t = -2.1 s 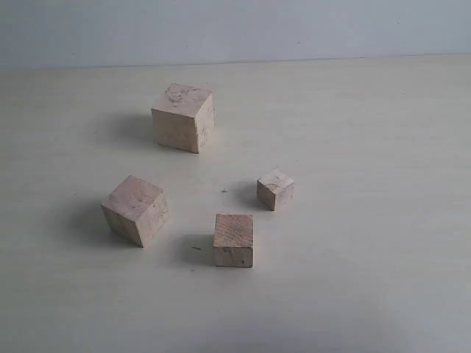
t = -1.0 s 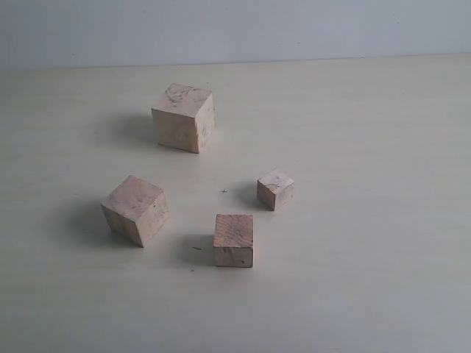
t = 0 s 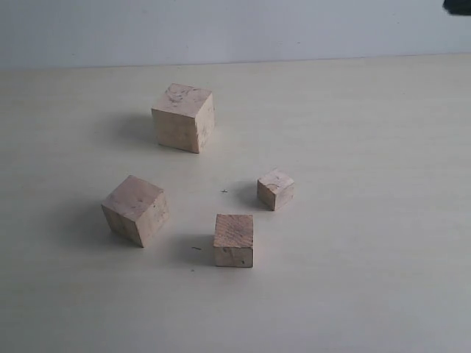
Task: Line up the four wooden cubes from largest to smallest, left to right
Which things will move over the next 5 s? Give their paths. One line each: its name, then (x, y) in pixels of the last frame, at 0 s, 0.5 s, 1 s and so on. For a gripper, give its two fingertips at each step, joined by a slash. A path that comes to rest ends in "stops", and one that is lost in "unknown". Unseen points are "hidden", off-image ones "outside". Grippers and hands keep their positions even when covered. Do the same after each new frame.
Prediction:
largest wooden cube: (183, 118) (183, 118) (183, 118) (183, 118) (180, 123) (168, 126) (105, 129) (67, 199) (87, 189) (107, 180) (124, 172)
second-largest wooden cube: (135, 210) (135, 210) (135, 210) (135, 210) (135, 210) (135, 210) (135, 210) (137, 210) (150, 209) (163, 207) (174, 206)
robot's right gripper: outside (334, 3)/(341, 9) (222, 63)/(262, 41) (168, 91)/(204, 60) (173, 130)/(201, 97) (171, 138)/(191, 107) (92, 131)/(113, 95) (79, 209)/(90, 162) (130, 178)/(139, 138) (131, 183)/(137, 142) (128, 182)/(138, 143)

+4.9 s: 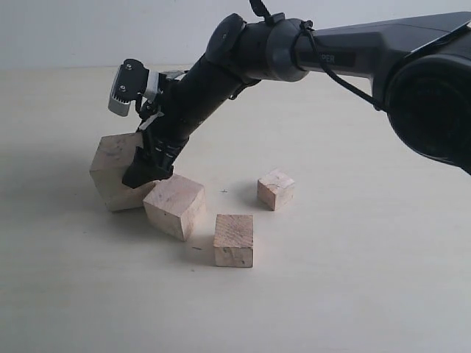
second-largest wooden cube: (174, 206) (174, 206) (174, 206) (174, 206) (174, 206) (176, 205) (177, 204) (187, 187) (188, 170) (177, 179) (171, 184)
robot's right gripper: (128, 182)/(138, 143) (127, 184)/(139, 143) (113, 165)/(130, 120) (156, 143)/(187, 103) (156, 197)/(188, 159) (161, 221)/(195, 184) (174, 221)/(200, 193) (199, 210)/(212, 177) (199, 188)/(197, 153) (189, 197)/(187, 164) (180, 200)/(180, 167)

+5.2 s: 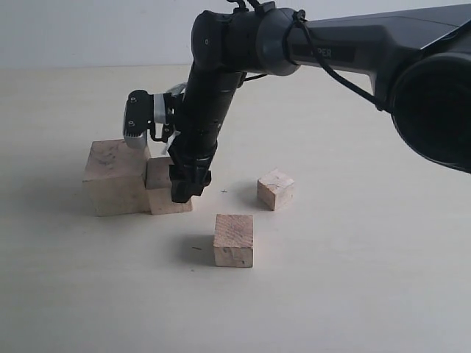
robot's right gripper: (179, 202)/(179, 169) (178, 201)/(180, 169) (174, 195)/(178, 163) (169, 200)/(177, 161) (179, 169)/(200, 131) (179, 166)/(225, 154) (180, 107)/(220, 100) (217, 207)/(275, 202) (203, 214)/(266, 218) (201, 223)/(261, 228) (214, 238)/(257, 239)

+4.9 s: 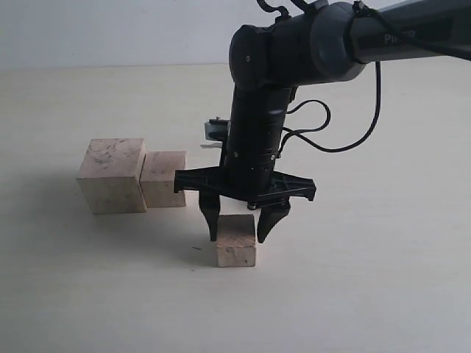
second-smallest wooden cube: (236, 240) (244, 227) (228, 153) (230, 179) (209, 183) (202, 183) stops
robot's right gripper: (211, 237)/(259, 240) (222, 234)/(261, 224) (222, 164)/(239, 137) (238, 192)/(233, 162) (209, 195)/(207, 166) (200, 192)/(200, 163) (199, 192)/(202, 163) (198, 192)/(202, 163) (194, 196)/(202, 157) (208, 156)/(228, 123) (236, 156)/(268, 131)

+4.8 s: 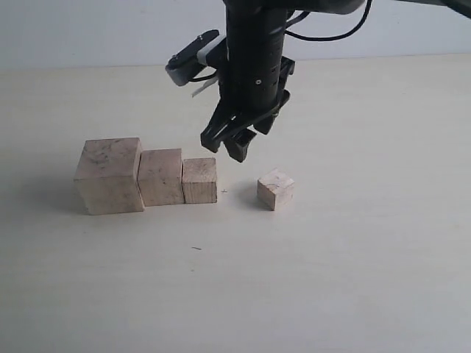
smallest wooden cube: (275, 189) (275, 189) (273, 189) (264, 186) (254, 184) (244, 180) (237, 173) (239, 176) (231, 178) stops
robot's right gripper: (235, 158)/(260, 132) (257, 165)/(294, 144) (264, 192)/(303, 173) (267, 202)/(303, 181) (269, 195)/(291, 178) (255, 190)/(251, 166) (251, 186)/(247, 161) (252, 191)/(251, 167) (240, 193)/(240, 169) (239, 205)/(243, 170) (233, 163)/(247, 136)

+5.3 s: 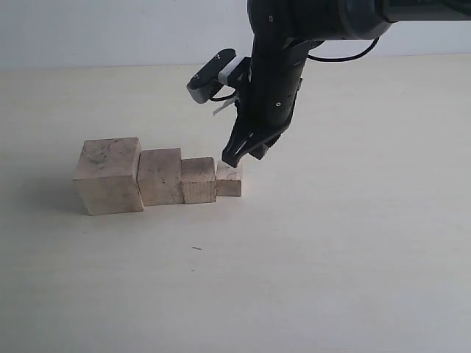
largest wooden cube: (108, 176) (108, 176) (108, 176) (102, 176) (99, 176) stops
second-largest wooden cube: (160, 177) (160, 177) (160, 177) (154, 178) (150, 179) stops
second-smallest wooden cube: (198, 180) (198, 180) (198, 180) (192, 182) (188, 184) stops
smallest wooden cube: (229, 179) (229, 179) (229, 179) (223, 180) (219, 182) stops
robot's right gripper: (256, 153)/(257, 153) (261, 178)/(262, 178) (255, 178)/(255, 178) (241, 180)/(241, 180) (249, 167)/(249, 167) (234, 96)/(234, 96) (268, 116)/(268, 116) (272, 75)/(273, 75) (300, 44)/(301, 43) outside outside

